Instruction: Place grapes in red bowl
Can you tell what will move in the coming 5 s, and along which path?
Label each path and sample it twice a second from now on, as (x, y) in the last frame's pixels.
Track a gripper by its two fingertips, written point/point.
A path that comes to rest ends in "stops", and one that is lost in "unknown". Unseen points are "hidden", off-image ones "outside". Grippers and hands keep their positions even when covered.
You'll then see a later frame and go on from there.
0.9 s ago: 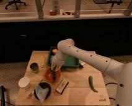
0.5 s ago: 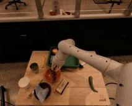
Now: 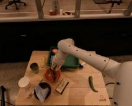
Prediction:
robot's right gripper: (55, 71)/(53, 71) (54, 71)/(53, 71) (54, 71)/(52, 70) (54, 70)/(52, 70) (56, 71)/(50, 69) (60, 72)/(47, 67) (61, 72)/(47, 67) (61, 72)/(48, 67) (61, 71)/(48, 67) stops

